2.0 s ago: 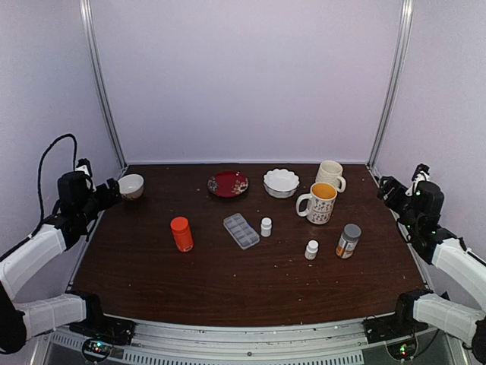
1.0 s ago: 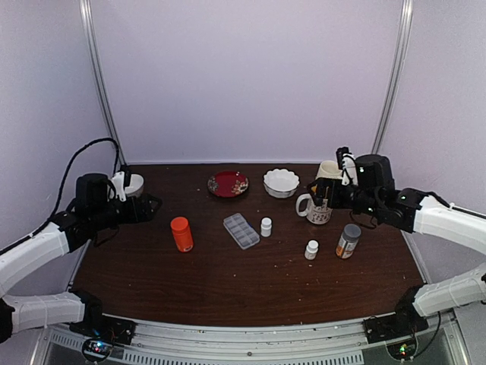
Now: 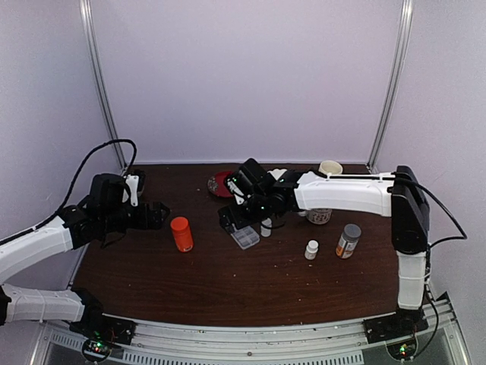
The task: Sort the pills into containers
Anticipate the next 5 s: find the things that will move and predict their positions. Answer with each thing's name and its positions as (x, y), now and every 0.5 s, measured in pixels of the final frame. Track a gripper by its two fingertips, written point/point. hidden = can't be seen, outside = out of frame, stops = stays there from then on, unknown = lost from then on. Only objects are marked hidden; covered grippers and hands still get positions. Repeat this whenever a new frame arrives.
clear plastic pill organizer: (241, 231) (241, 231) (241, 231) (242, 231) (241, 232) (241, 232) (239, 220) (237, 207) (234, 204) stops
robot's left gripper: (143, 210)/(169, 211) (134, 204)/(161, 204) (134, 205)/(161, 206) (135, 206)/(162, 206) (135, 206)/(162, 206) (136, 207)/(162, 208) (153, 202)/(177, 202) (196, 200)/(214, 194) (212, 196)/(225, 188) (217, 191)/(224, 187) (220, 191)/(224, 189)
robot's right gripper: (222, 224)/(249, 213) (223, 233)/(248, 221) (228, 235)/(252, 224) (231, 235)/(256, 224) (234, 235)/(254, 227) (237, 241)/(255, 232) (239, 239)/(258, 230) (233, 224)/(252, 215) (227, 220)/(247, 212) (227, 219)/(246, 210) (227, 220)/(254, 208)

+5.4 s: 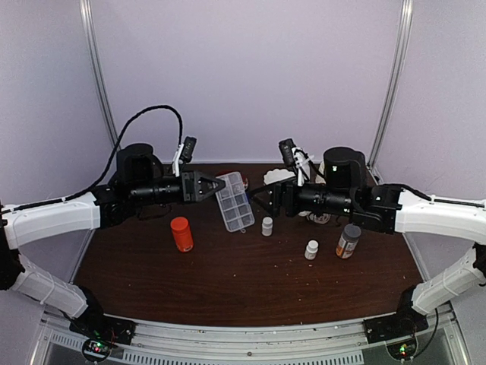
robot's left gripper: (221, 186)/(224, 185) (226, 181)/(227, 181) (227, 181)/(227, 181) (226, 180)/(226, 181) (226, 182)/(226, 182) (226, 181)/(225, 182) (225, 176)/(224, 177) (223, 171)/(220, 172) (223, 172)/(220, 173) (224, 175)/(221, 176) (224, 175)/(221, 177)
robot's right gripper: (249, 195)/(267, 189) (251, 204)/(259, 200) (252, 200)/(254, 197) (261, 196)/(261, 194) (259, 203)/(262, 199) (254, 200)/(256, 198) (255, 194)/(254, 193) (261, 187)/(258, 186) (262, 198)/(262, 190) (253, 193)/(261, 187) (270, 188)/(278, 184)

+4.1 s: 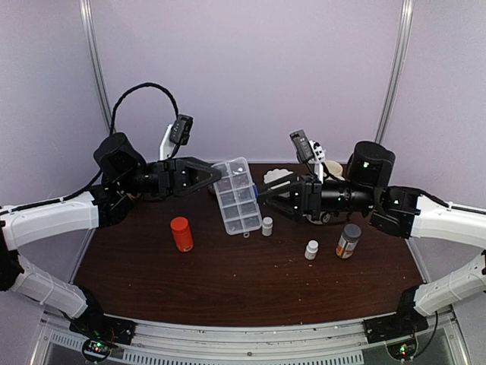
clear plastic pill organizer: (237, 196) (238, 198) (238, 201) (247, 216) hidden hidden (262, 263) (262, 262) (261, 262) (262, 261) (265, 259)
robot's left gripper: (223, 173)/(220, 174) (224, 174)/(221, 175) (226, 179)/(224, 180) (245, 213)/(248, 221) (255, 244)/(256, 253) (260, 245)/(263, 267) (247, 238)/(259, 264) (238, 246)/(239, 247) (241, 267)/(241, 267) (247, 267)/(247, 267) (244, 260)/(244, 260)
robot's right gripper: (258, 198)/(260, 189) (257, 190)/(265, 185) (269, 189)/(278, 185) (275, 197)/(286, 197) (278, 221)/(291, 223) (282, 222)/(297, 223) (277, 235)/(293, 233) (268, 256)/(285, 251) (262, 263)/(281, 258) (254, 265)/(272, 260) (262, 261)/(281, 255)

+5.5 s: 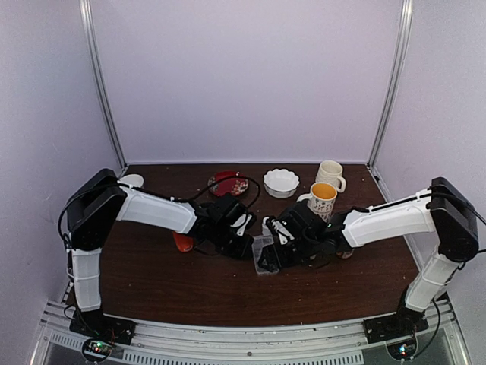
clear plastic pill organizer: (266, 255) (264, 257) (264, 257) (264, 257) (264, 257) (263, 256) (258, 255) (255, 255) (255, 255) (258, 256) (261, 258)
robot's left gripper: (251, 256)/(251, 256) (252, 257)/(252, 257) (239, 254)/(246, 256) (236, 253)/(251, 259) (248, 248)/(271, 262) (238, 249)/(254, 256) (244, 252)/(244, 252) (244, 253)/(244, 253) (244, 253)/(244, 253) (245, 254)/(246, 254) (248, 255)/(248, 255)
robot's right gripper: (259, 265)/(278, 260) (252, 260)/(269, 257) (245, 253)/(261, 251) (273, 245)/(275, 245) (284, 254)/(284, 254) (282, 250)/(282, 250) (273, 247)/(273, 247) (268, 247)/(269, 247) (275, 247)/(275, 247) (264, 243)/(265, 243) (262, 246)/(264, 247)

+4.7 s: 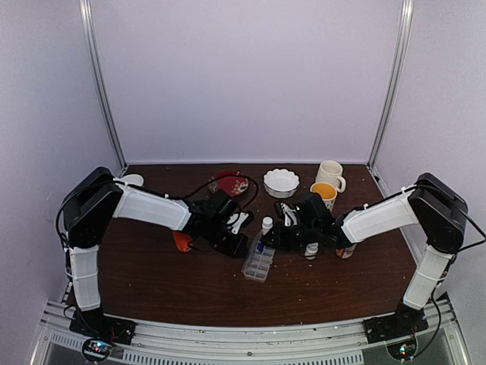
robot's left gripper: (247, 255)/(247, 255) (246, 255)/(249, 256) (242, 247)/(260, 254) (235, 247)/(258, 257) (224, 252)/(235, 255) (226, 258)/(233, 259) (224, 258)/(231, 259) (231, 260)/(237, 262) (227, 258)/(231, 260) (221, 245)/(236, 250) (193, 211)/(216, 217)
robot's right gripper: (261, 242)/(263, 242) (263, 250)/(266, 251) (259, 248)/(266, 251) (256, 246)/(266, 250) (257, 246)/(266, 250) (258, 247)/(267, 251) (259, 248)/(269, 251) (266, 250)/(276, 252) (262, 254)/(272, 255) (263, 243)/(272, 243) (273, 225)/(283, 224)

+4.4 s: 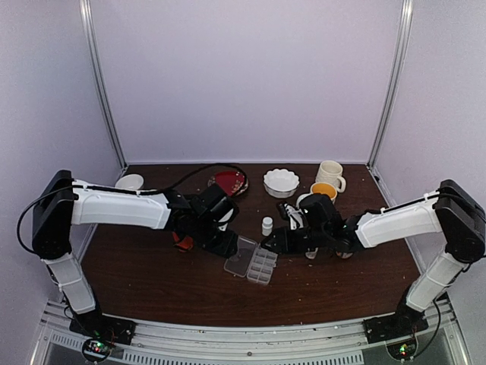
orange pill bottle: (181, 234) (181, 234) (181, 234) (181, 234) (182, 234) (182, 234) (186, 228) (207, 210) (227, 196) (235, 193) (242, 190)
robot's left gripper: (221, 247)/(235, 251) (199, 216)/(219, 221) (160, 216)/(190, 224) (164, 222)/(188, 229) (169, 224)/(188, 229) (171, 224)/(187, 229) (173, 223)/(188, 227) (192, 203)/(204, 205) (211, 188)/(217, 188) (219, 186)/(222, 186) (220, 187)/(224, 185)
robot's right gripper: (262, 245)/(272, 245) (272, 228)/(281, 227) (284, 222)/(295, 220) (284, 223)/(296, 221) (283, 226)/(295, 224) (282, 229)/(294, 226) (281, 229)/(293, 226) (266, 227)/(279, 225) (254, 214)/(258, 209) (250, 202)/(250, 199) (249, 203)/(254, 193)

